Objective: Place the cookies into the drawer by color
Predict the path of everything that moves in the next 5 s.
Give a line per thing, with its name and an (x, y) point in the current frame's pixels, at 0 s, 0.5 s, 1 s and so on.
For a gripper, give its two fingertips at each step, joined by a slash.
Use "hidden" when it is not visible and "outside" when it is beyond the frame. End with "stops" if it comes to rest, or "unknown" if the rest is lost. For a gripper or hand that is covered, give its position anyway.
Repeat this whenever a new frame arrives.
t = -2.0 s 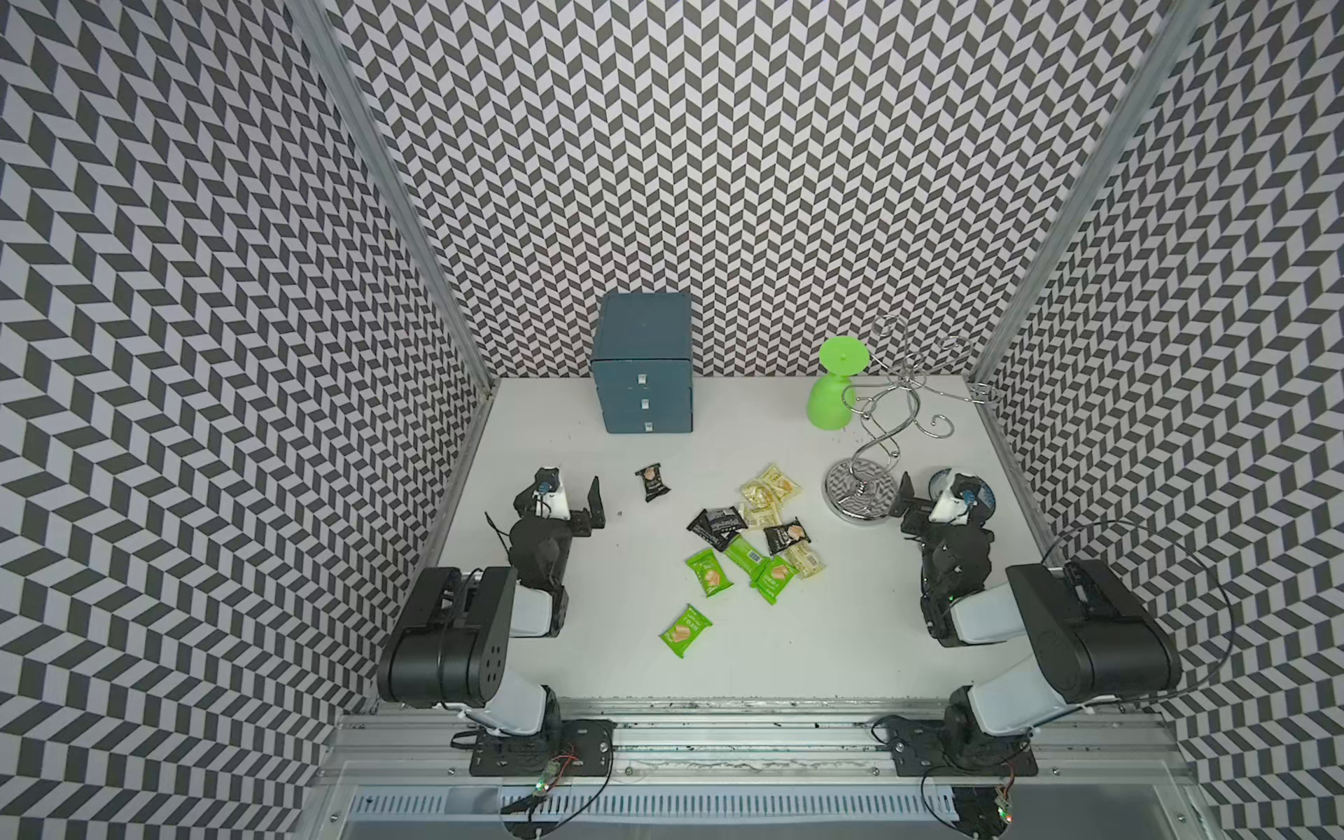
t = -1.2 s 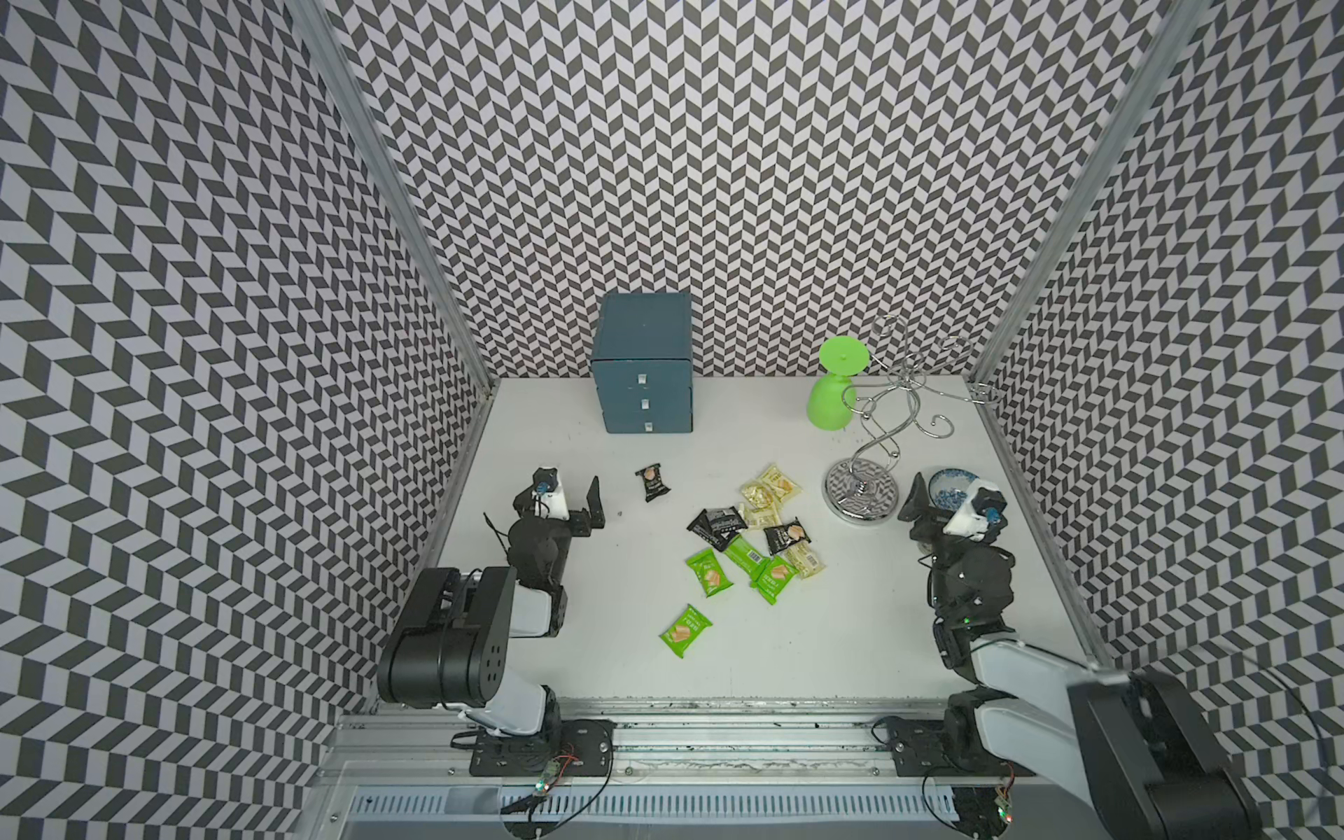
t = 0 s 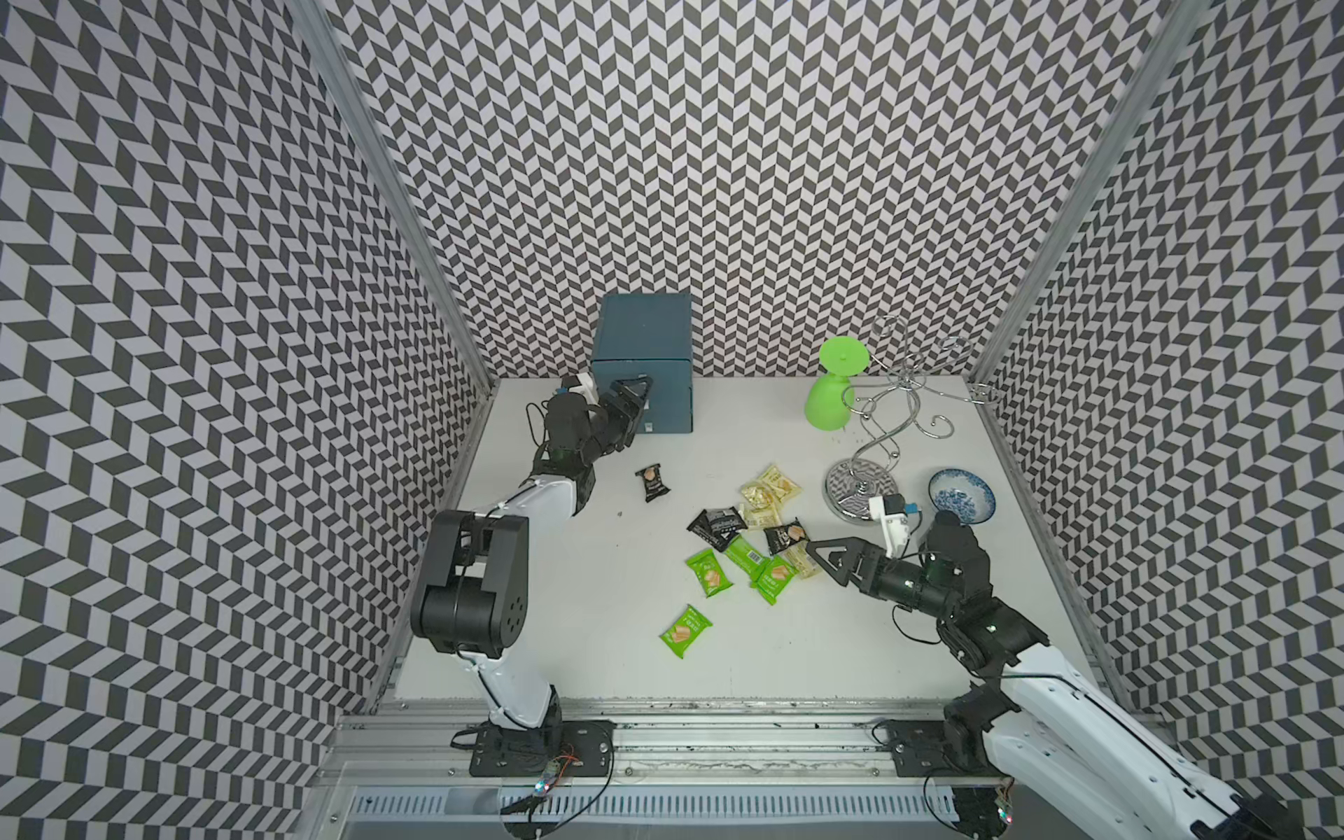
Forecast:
robot's left gripper: (642, 407)/(651, 379) (642, 387)/(644, 372) (645, 380)/(646, 369) (647, 378)/(648, 376) (647, 400)/(647, 399) (650, 423)/(650, 422) (644, 427)/(650, 413) (601, 401)/(616, 384) (643, 452)/(678, 457) (668, 571)/(706, 586) (655, 611)/(708, 628)

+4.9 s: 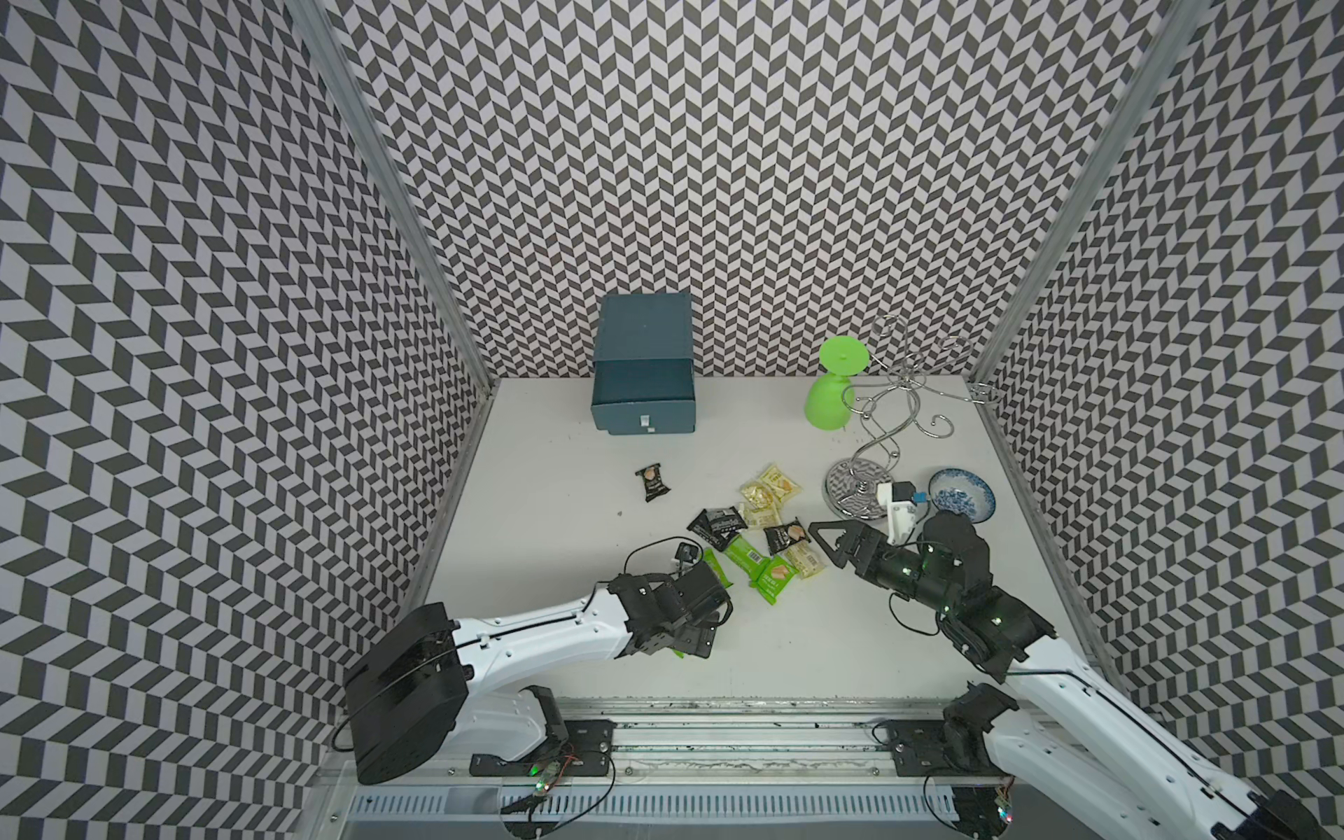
green cookie packet: (685, 630) (685, 630) (685, 630) (688, 626) hidden hidden hidden (636, 378) (627, 385) (626, 391) hidden
robot's left gripper: (650, 611)/(704, 628) (658, 619)/(706, 635) (670, 620)/(701, 629) (676, 618)/(697, 624) (692, 542)/(714, 546) (654, 414)/(675, 414) (647, 357)/(667, 356) (629, 365)/(648, 363) (615, 381)/(634, 379) (615, 386)/(638, 384) (608, 377)/(647, 373)
robot's right gripper: (810, 528)/(835, 541) (812, 528)/(837, 541) (811, 528)/(837, 542) (814, 527)/(840, 542) (820, 527)/(845, 542) (817, 527)/(844, 537) (824, 499)/(847, 497) (829, 497)/(853, 496) (829, 499)/(853, 499) (834, 502)/(859, 503) (836, 504)/(862, 506)

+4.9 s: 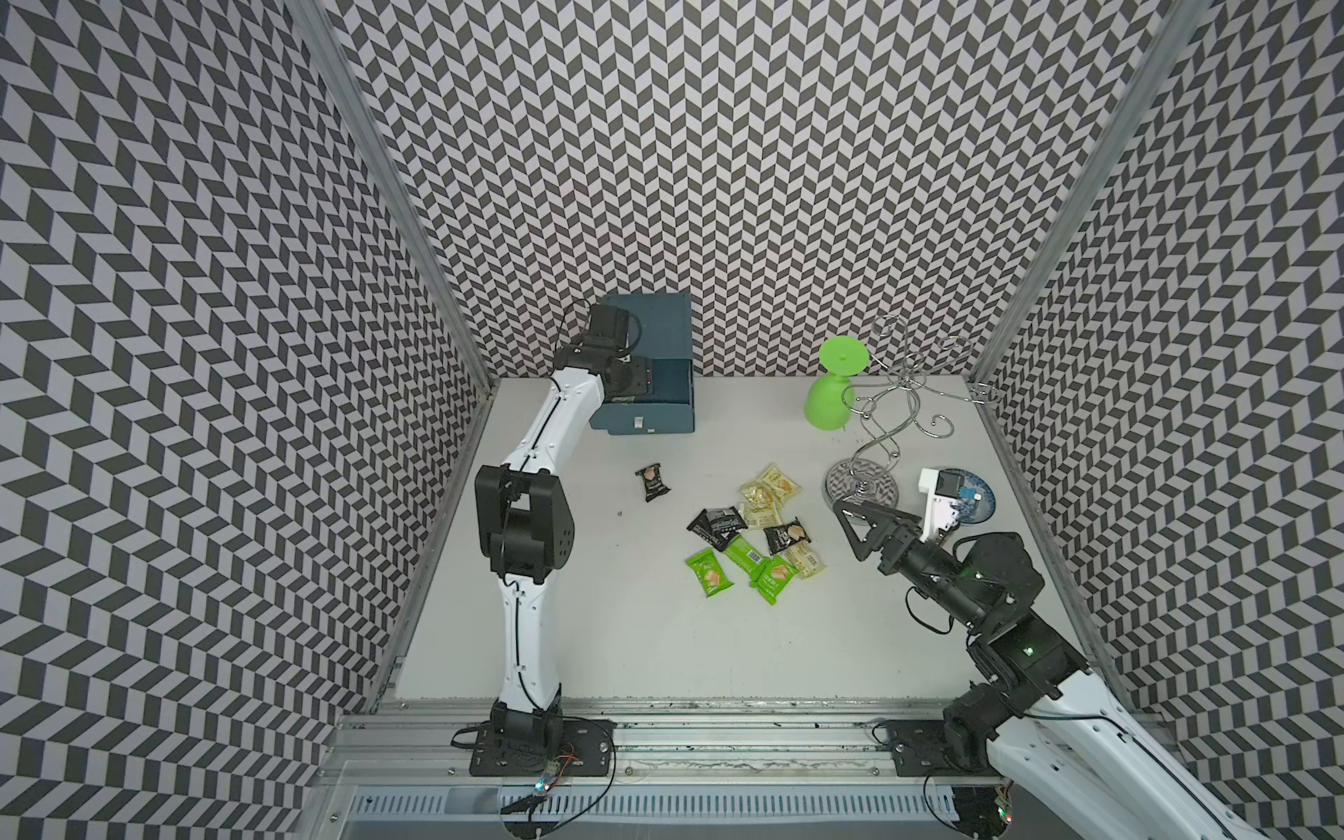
robot's left gripper: (610, 382)/(645, 379) (605, 357)/(648, 353) (640, 363)/(694, 363) (637, 495)/(688, 484) (672, 554)/(723, 542) (691, 577)/(742, 572) (694, 574)/(735, 572) (700, 571)/(728, 571) (697, 573)/(721, 573) (700, 527)/(740, 527) (689, 578)/(724, 581)

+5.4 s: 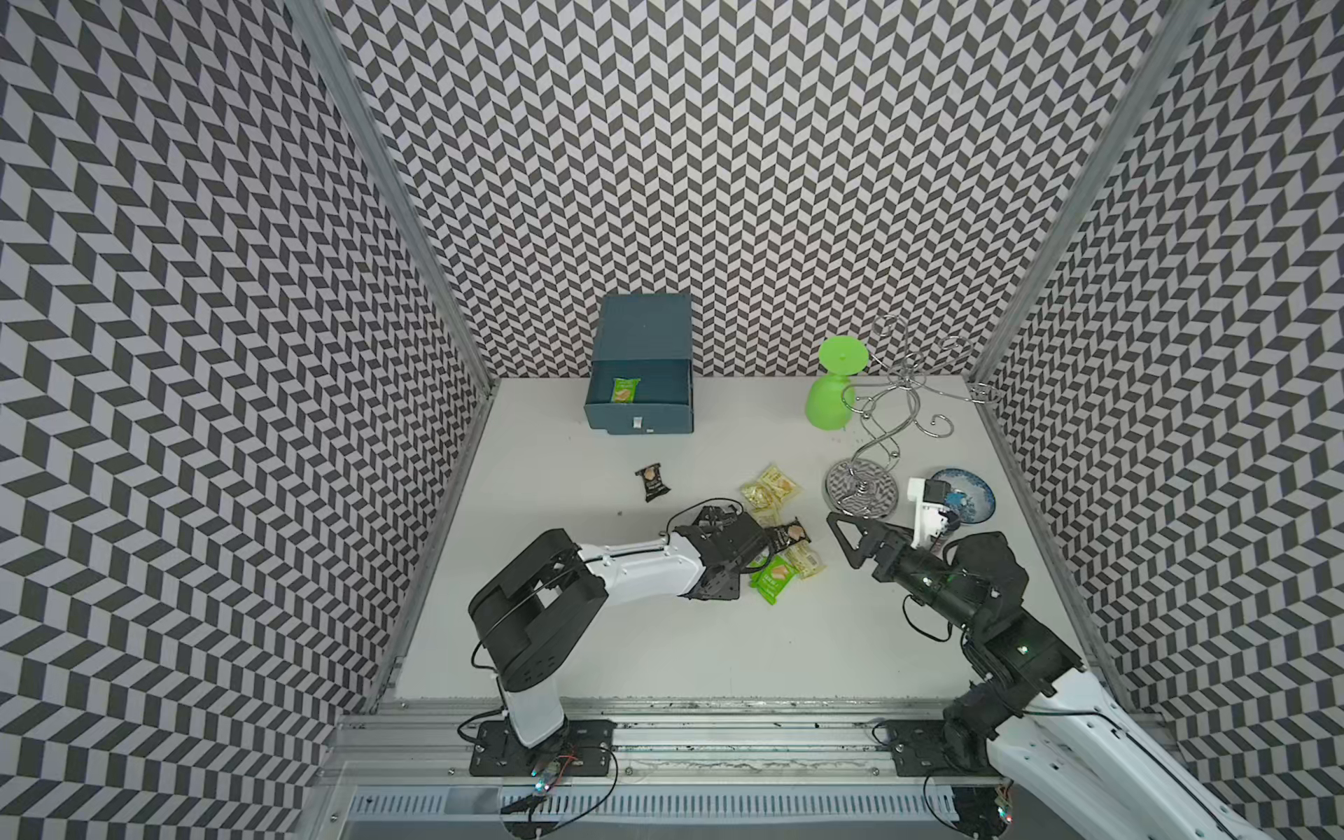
robot's left gripper: (700, 582)/(720, 584) (705, 572)/(725, 573) (704, 518)/(725, 518) (675, 444)/(695, 441) (646, 380)/(666, 375) (634, 368)/(652, 362) (632, 379)/(650, 374) (624, 385)/(648, 380) (616, 381)/(656, 373) (618, 368)/(661, 358) (649, 344)/(697, 335)

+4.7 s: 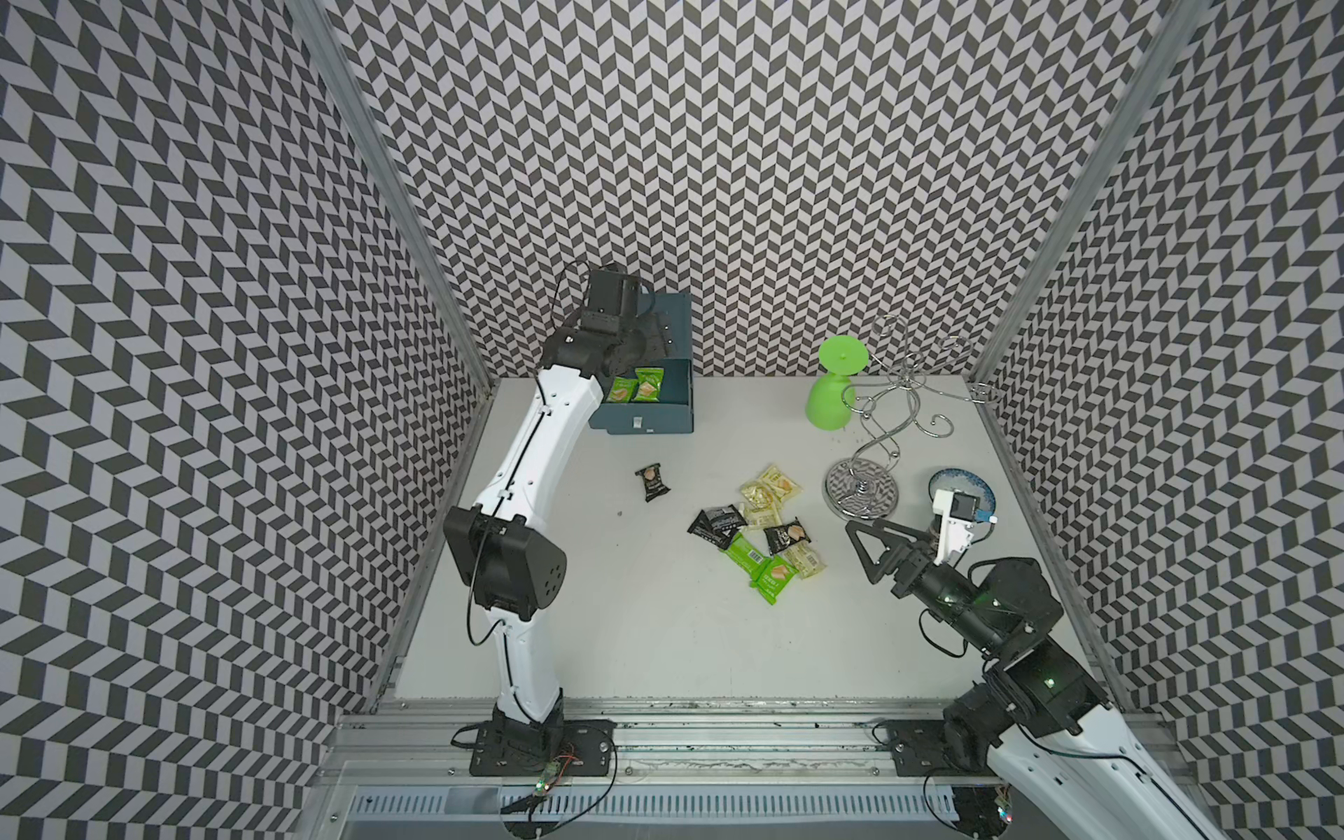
green cookie packet: (748, 556) (748, 556) (748, 556) (748, 556) (748, 556) (749, 561) (748, 566) (746, 570) (747, 556) (737, 493) (708, 439)
robot's left gripper: (623, 344)/(668, 332) (681, 384)/(728, 384) (698, 484)/(736, 482) (718, 530)/(752, 518) (730, 548)/(765, 534) (730, 558)/(757, 549) (732, 559)/(752, 553) (733, 566)/(751, 561) (735, 549)/(754, 544) (725, 481)/(744, 475) (695, 428)/(713, 421)

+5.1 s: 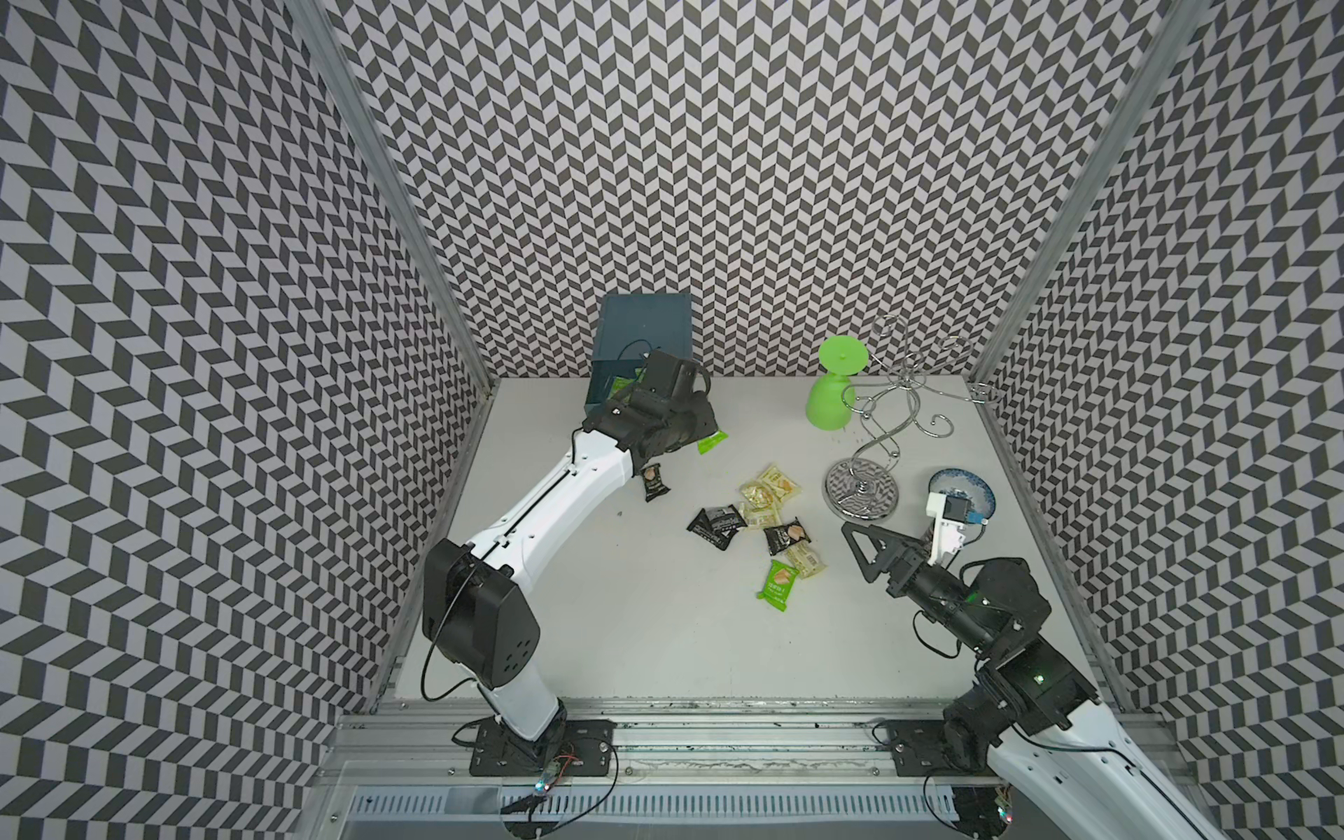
green cookie packet: (703, 433) (681, 393) (671, 386) stops
robot's left gripper: (692, 421)/(710, 414) (662, 368)/(678, 359) (657, 371)/(672, 362) (652, 382)/(666, 373) (648, 384)/(667, 373) (636, 387)/(671, 370) (632, 382)/(676, 361) (629, 342)/(677, 320) (685, 381)/(737, 388) (724, 459)/(774, 489) (743, 519)/(791, 553)

